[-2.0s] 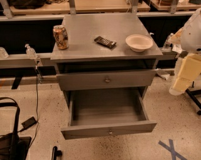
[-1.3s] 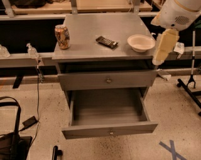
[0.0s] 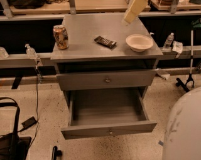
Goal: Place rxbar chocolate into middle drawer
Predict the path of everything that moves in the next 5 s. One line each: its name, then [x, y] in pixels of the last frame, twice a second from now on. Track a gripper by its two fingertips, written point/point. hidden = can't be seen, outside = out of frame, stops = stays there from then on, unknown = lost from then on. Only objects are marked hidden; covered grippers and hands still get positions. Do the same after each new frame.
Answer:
robot gripper: [125, 24]/[126, 1] [117, 32]/[122, 12] [108, 45]/[118, 28] [103, 48]/[114, 31] [102, 49]/[112, 32] [101, 50]/[111, 32] [100, 49]/[110, 34] [101, 48]/[108, 37] [101, 47]/[106, 41] stops

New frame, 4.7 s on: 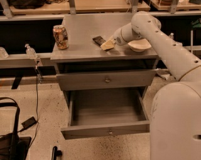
black rxbar chocolate bar: [103, 43] [101, 43] [100, 41] [100, 41] [100, 41] [100, 41] [100, 41] [100, 41] [100, 41] [99, 41] [97, 41]
robot gripper: [101, 47]/[105, 42] [101, 45]/[104, 41] [100, 41]/[101, 38] [99, 35]/[99, 32] [96, 34]/[97, 32] [93, 40]/[99, 30] [92, 46]/[105, 27] [92, 49]/[105, 29] [95, 49]/[106, 33] [97, 49]/[105, 37] [97, 48]/[102, 40]

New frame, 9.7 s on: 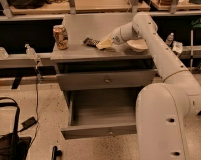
robot gripper: [97, 47]/[100, 42] [97, 47]/[100, 42] [97, 47]/[100, 42] [97, 47]/[100, 42] [97, 47]/[100, 42] [96, 49]/[107, 36] [97, 48]/[111, 31] [97, 47]/[110, 30] [95, 48]/[106, 34] [94, 48]/[101, 39] [95, 46]/[99, 40]

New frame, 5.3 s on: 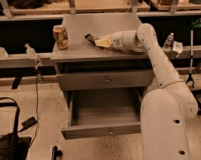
black rxbar chocolate bar: [95, 41] [94, 30] [95, 27] [97, 27] [99, 27] [102, 20] [109, 1] [109, 5] [108, 14] [117, 40] [119, 50]
robot gripper: [96, 43]/[99, 39] [95, 34]/[99, 28] [96, 31]/[100, 24] [98, 31]/[102, 23] [100, 31]/[104, 22] [104, 24]/[109, 17] [110, 6]/[116, 0] [110, 12]/[118, 4] [110, 22]/[117, 12] [119, 48]/[125, 38] [120, 57]/[127, 47]

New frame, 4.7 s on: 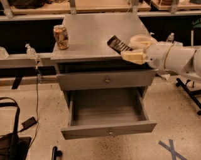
black rxbar chocolate bar: [120, 47] [118, 51] [122, 68] [125, 85] [123, 84] [125, 98] [126, 109] [126, 115] [120, 115] [114, 114] [109, 113]
robot gripper: [122, 55]/[128, 45] [119, 57]/[126, 48] [122, 75]/[128, 66] [126, 91]/[131, 83] [124, 91]/[129, 82] [126, 102]/[128, 94] [130, 112]/[129, 104] [129, 118]/[128, 109] [123, 118]/[122, 109] [116, 117]/[116, 109] [112, 116]/[112, 108]

